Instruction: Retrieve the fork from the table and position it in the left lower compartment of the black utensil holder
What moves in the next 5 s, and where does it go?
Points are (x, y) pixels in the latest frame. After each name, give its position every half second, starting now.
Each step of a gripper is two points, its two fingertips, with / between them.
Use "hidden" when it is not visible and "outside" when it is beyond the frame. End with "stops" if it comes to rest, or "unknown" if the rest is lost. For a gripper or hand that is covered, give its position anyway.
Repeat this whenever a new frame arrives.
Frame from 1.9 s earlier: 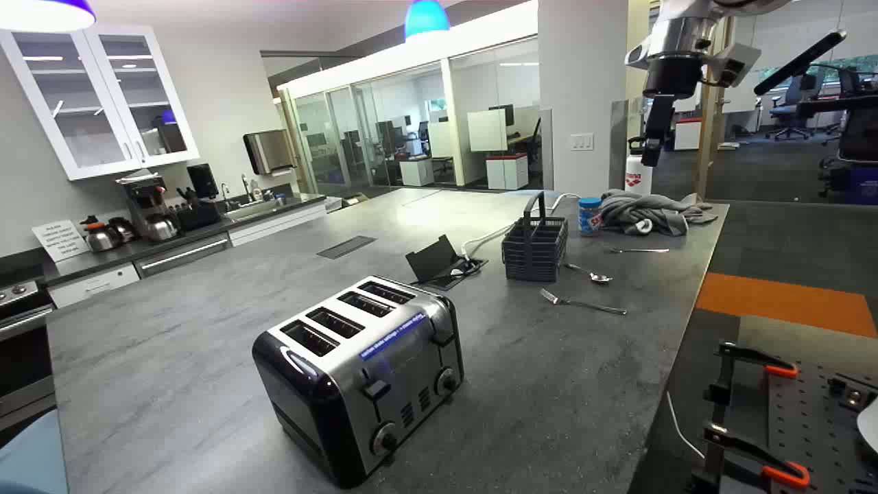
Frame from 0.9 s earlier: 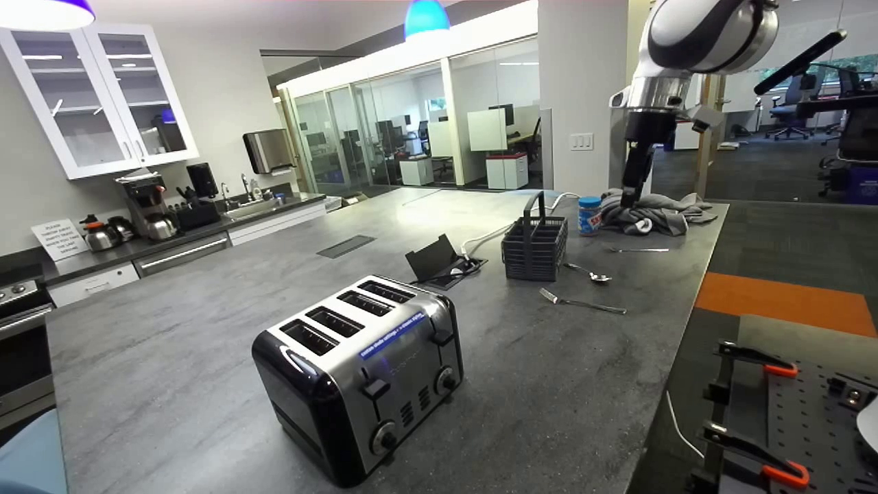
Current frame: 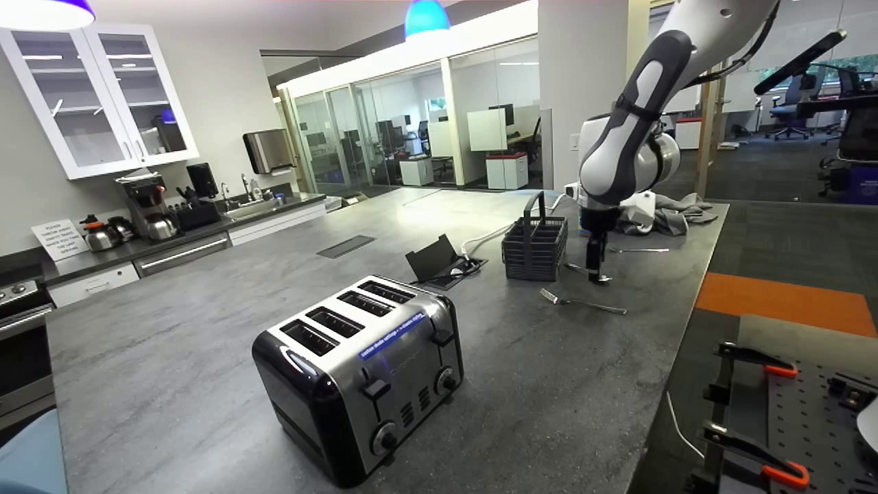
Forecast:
silver fork: (582, 302) (582, 302) (582, 302) (582, 302) (582, 302) (582, 302) (579, 299) (577, 295) (571, 269) (565, 246) (565, 246)
gripper: (599, 260)/(595, 279) (597, 264)/(592, 283) (582, 277)/(577, 295) (582, 284)/(574, 302) (584, 288)/(575, 306) (583, 294)/(576, 307) (579, 301)/(578, 304) (573, 293)/(572, 295) (562, 263)/(561, 264) (556, 247)/(555, 248) (556, 247)/(556, 249)

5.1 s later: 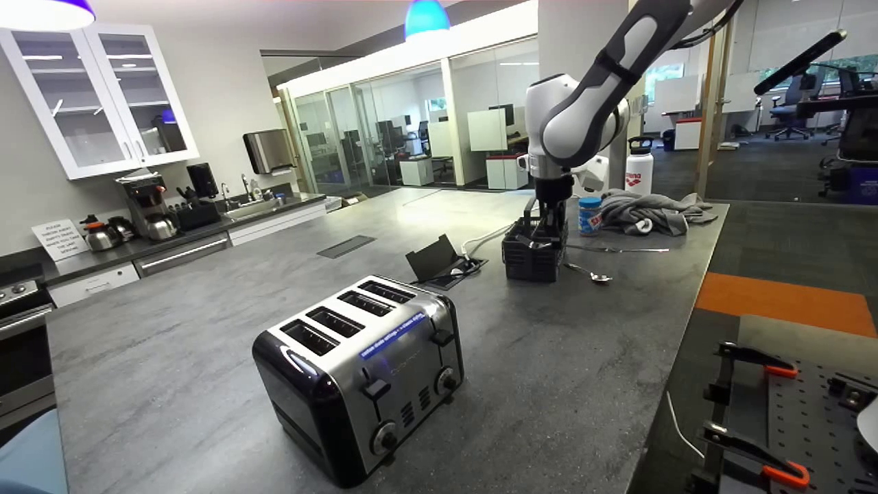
silver fork: (565, 246) (555, 240) (545, 221) (543, 210) hidden hidden hidden hidden hidden hidden hidden
gripper: (557, 246)/(556, 248) (551, 242)/(550, 244) (540, 223)/(538, 224) (540, 200)/(537, 202) (553, 208)/(550, 209) (555, 207)/(552, 208) (554, 189)/(551, 190) (551, 190)/(548, 190) (538, 190)/(536, 191) (538, 202)/(535, 202) (537, 213)/(534, 213)

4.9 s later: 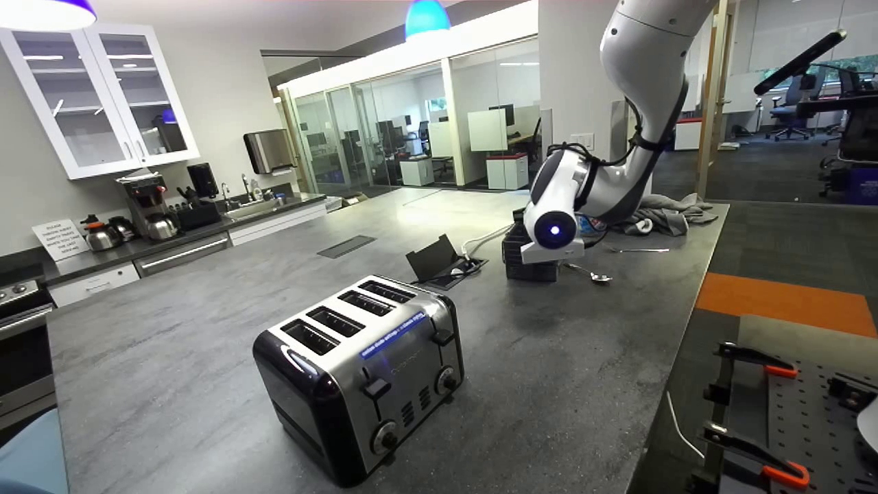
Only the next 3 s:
gripper: (537, 210)/(535, 210) (534, 216)/(532, 217) (530, 212)/(528, 213) (543, 215)/(541, 215) (560, 229)/(551, 230) (569, 211)/(539, 211) (590, 192)/(554, 189)

